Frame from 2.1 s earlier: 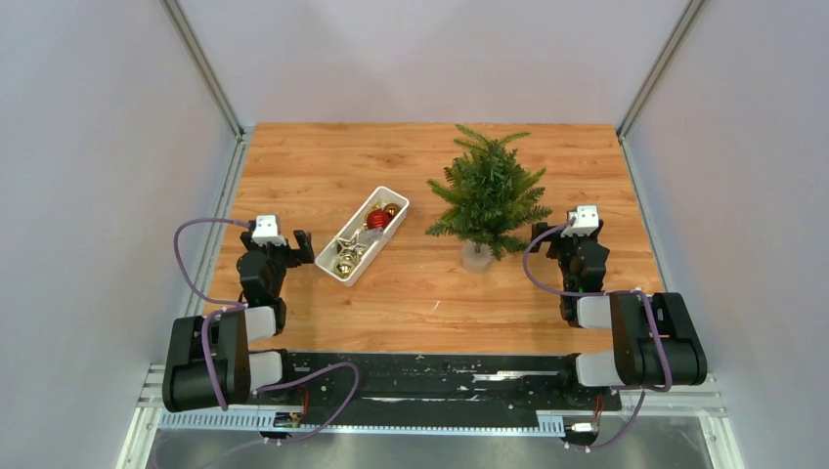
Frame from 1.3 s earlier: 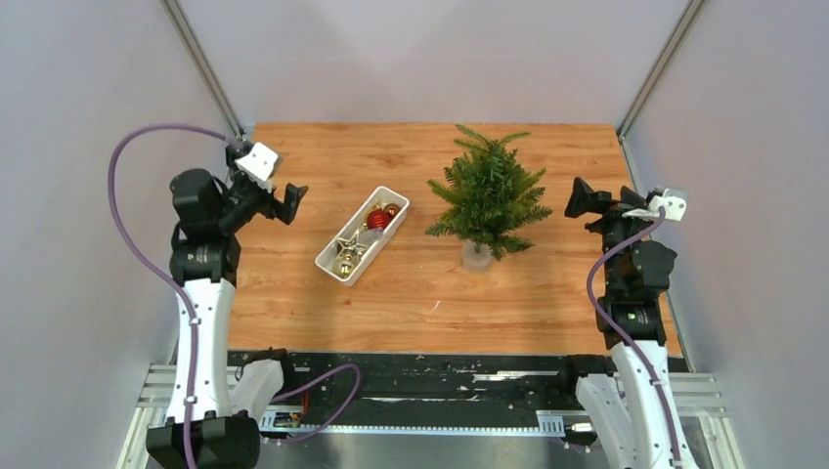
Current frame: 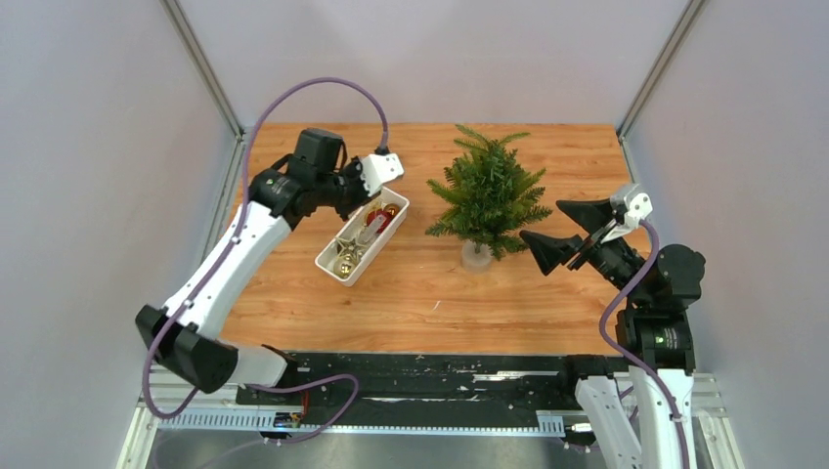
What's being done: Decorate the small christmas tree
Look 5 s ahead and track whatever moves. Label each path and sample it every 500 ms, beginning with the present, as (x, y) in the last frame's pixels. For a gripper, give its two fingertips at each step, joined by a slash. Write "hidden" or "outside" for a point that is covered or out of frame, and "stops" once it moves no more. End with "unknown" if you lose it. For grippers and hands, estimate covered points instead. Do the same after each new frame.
string lights with clear battery box: (372, 229) (331, 209) (362, 235) (376, 255) (360, 244) (364, 220) (411, 237) (440, 236) (451, 241) (457, 248) (461, 245)
robot's left gripper: (371, 200)/(371, 200) (330, 143)/(330, 143) (327, 158)/(327, 158) (334, 178)/(334, 178) (340, 187)/(340, 187) (335, 178)/(354, 211) (335, 192)/(358, 238) (342, 244)/(355, 286) (357, 290)/(363, 322) (363, 284)/(367, 314) (365, 288)/(364, 322)
robot's right gripper: (521, 229)/(555, 202) (520, 234)/(550, 198) (482, 219)/(493, 168) (339, 219)/(357, 178) (329, 196)/(339, 180) (344, 186)/(344, 185) (403, 197)/(403, 196) (443, 205)/(444, 204) (448, 208)/(449, 208) (455, 208)/(456, 207) (458, 209)/(458, 209)

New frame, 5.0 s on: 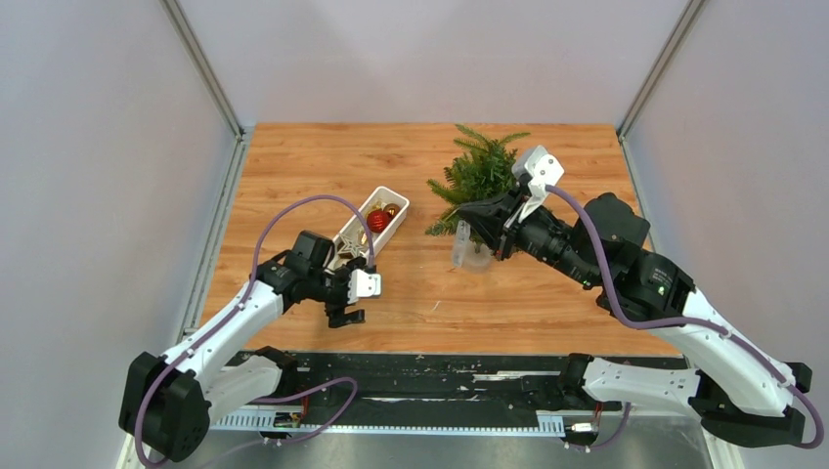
string lights with clear battery box: (461, 245) (464, 245) (467, 246) (470, 264) (475, 279) (492, 258) (496, 260) (500, 257) (505, 257) hidden (491, 305)
robot's left gripper: (365, 288)/(364, 322) (361, 294)/(361, 320) (365, 303)/(365, 303) (344, 214)/(344, 214) (374, 273)/(376, 312) (391, 320)/(386, 357) (410, 319)/(405, 354) (426, 336)/(423, 350) (422, 332)/(422, 332) (404, 256)/(404, 256) (399, 231)/(399, 231)
robot's right gripper: (458, 209)/(458, 209) (464, 209)/(464, 208) (465, 212)/(466, 211) (469, 239)/(470, 239) (471, 248)/(472, 247) (494, 226)/(495, 226) (500, 222)/(500, 221) (509, 221)/(509, 220) (525, 218)/(525, 218) (530, 254)/(531, 254) (477, 304)/(477, 303)

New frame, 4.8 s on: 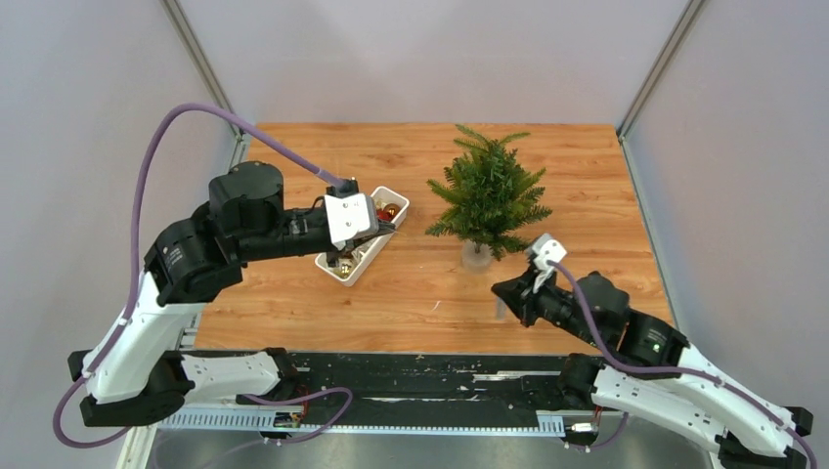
string lights with clear battery box: (501, 302) (473, 312) (456, 325) (447, 324) stops
robot's left gripper: (396, 229)/(396, 229) (405, 228)/(405, 228) (409, 221)/(409, 221) (409, 221)/(409, 221) (407, 241)/(407, 241) (417, 226)/(417, 226) (425, 221)/(425, 221) (427, 222)/(429, 233) (429, 224)/(434, 261) (414, 220)/(417, 265) (417, 238)/(417, 238)
robot's right gripper: (491, 289)/(492, 289) (466, 299)/(467, 298) (463, 304)/(487, 285) (483, 284)/(519, 265) (497, 266)/(540, 251) (507, 258)/(537, 217) (416, 248)/(429, 221) (430, 226)/(430, 225) (450, 217)/(450, 216) (465, 218)/(466, 217) (483, 212)/(483, 212)

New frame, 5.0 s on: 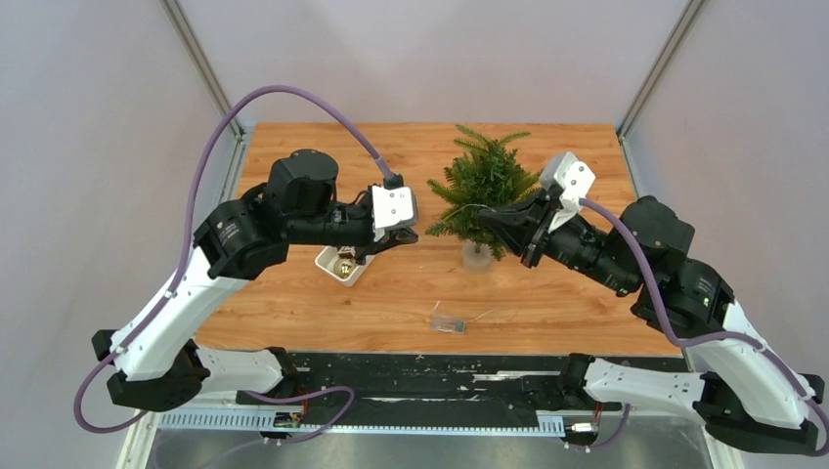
robot's left gripper: (418, 239)/(418, 240) (430, 174)/(430, 174) (426, 116)/(426, 116) (440, 131)/(440, 131) (427, 158)/(427, 158) (430, 180)/(430, 180) (447, 180)/(447, 180) (455, 186)/(455, 186) stops
robot's right gripper: (479, 214)/(480, 213) (522, 148)/(523, 147) (538, 103)/(539, 103) (550, 111)/(551, 111) (537, 138)/(538, 137) (532, 144)/(532, 143) (514, 155)/(519, 153) (510, 168)/(548, 156) (454, 223)/(479, 196) (412, 232)/(430, 217) (406, 220)/(419, 212)

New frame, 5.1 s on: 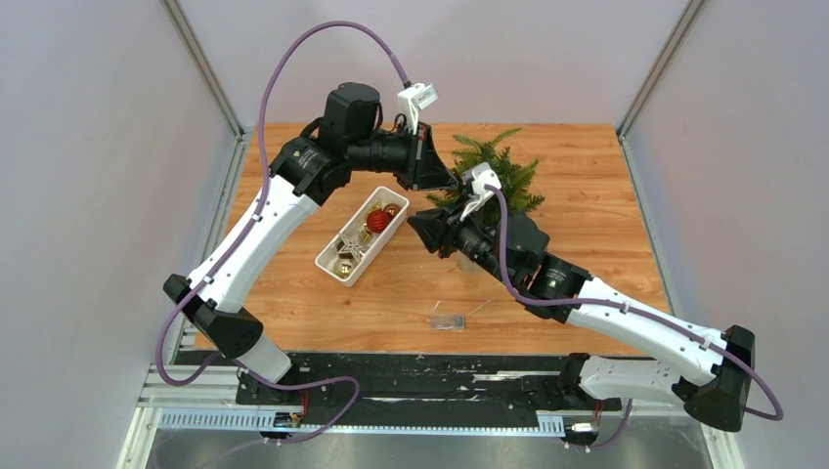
robot's left gripper: (457, 183)/(457, 183) (452, 183)/(460, 188) (430, 173)/(451, 193) (422, 173)/(443, 200) (419, 177)/(441, 204) (417, 179)/(438, 207) (415, 179)/(437, 207) (416, 179)/(437, 207) (416, 179)/(437, 207) (415, 179)/(436, 208) (412, 184)/(431, 216)
robot's right gripper: (409, 218)/(416, 214) (424, 219)/(425, 219) (448, 223)/(449, 223) (480, 219)/(481, 219) (507, 208)/(508, 207) (519, 191)/(520, 191) (526, 185)/(527, 184) (507, 194)/(519, 185) (503, 206)/(542, 179) (502, 217)/(545, 188) (507, 220)/(550, 190)

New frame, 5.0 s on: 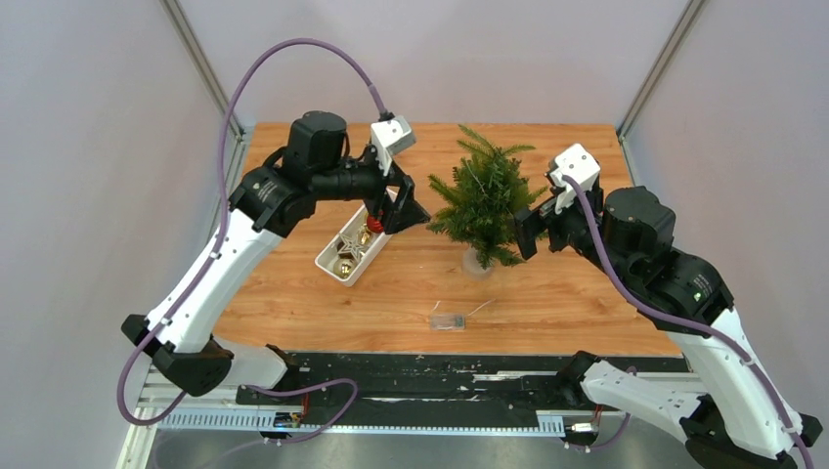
string lights with clear battery box: (449, 321) (449, 321) hidden hidden hidden hidden hidden (427, 298) (408, 272) hidden hidden
robot's left gripper: (411, 183)/(430, 217) (407, 269)/(405, 315) (435, 311)/(432, 351) (441, 310)/(443, 346) (444, 318)/(445, 336) (439, 316)/(439, 330) (426, 307)/(426, 321) (418, 295)/(415, 312) (402, 278)/(400, 296) (354, 232)/(359, 249) (317, 191)/(327, 205)
robot's right gripper: (506, 220)/(550, 189) (517, 211)/(564, 183) (530, 209)/(580, 184) (535, 212)/(586, 189) (538, 213)/(588, 189) (537, 213)/(587, 189) (532, 213)/(581, 188) (526, 212)/(575, 187) (526, 212)/(575, 187) (515, 214)/(561, 187) (494, 204)/(538, 176)

